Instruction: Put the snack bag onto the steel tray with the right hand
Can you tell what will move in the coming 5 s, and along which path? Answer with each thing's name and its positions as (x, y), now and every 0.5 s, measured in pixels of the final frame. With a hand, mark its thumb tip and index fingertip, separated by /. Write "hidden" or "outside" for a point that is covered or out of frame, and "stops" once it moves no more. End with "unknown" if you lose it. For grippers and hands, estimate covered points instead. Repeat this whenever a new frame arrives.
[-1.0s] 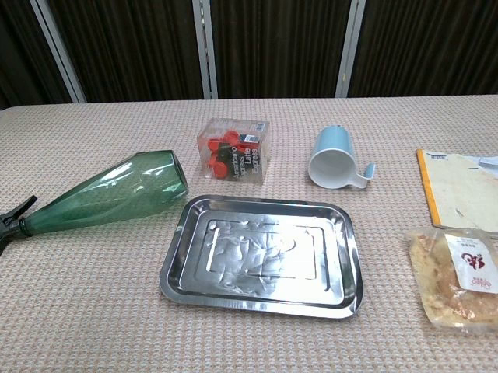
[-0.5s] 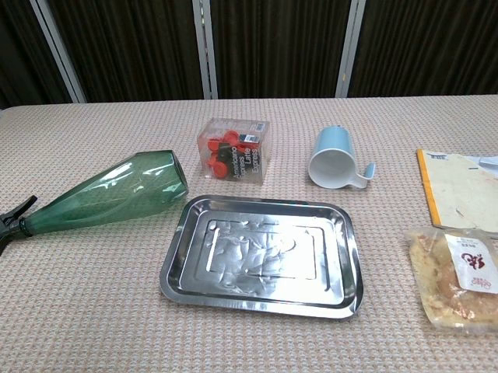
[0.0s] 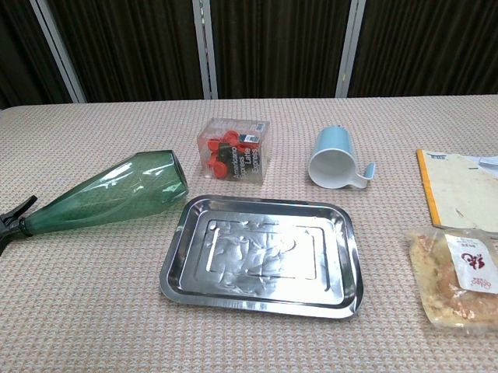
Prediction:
clear snack bag with white label: (459, 280) (459, 280) (459, 280) (459, 280) (459, 280) (460, 279) (449, 265) (385, 233) (312, 228) (292, 237) (299, 245)
right robot hand: outside outside outside (496, 278)/(426, 187) (496, 315)/(424, 222) (496, 324)/(421, 232) (474, 301)/(416, 236) (408, 261)/(354, 205) (329, 251)/(282, 196) (312, 239)/(261, 170) (385, 207)/(329, 119)

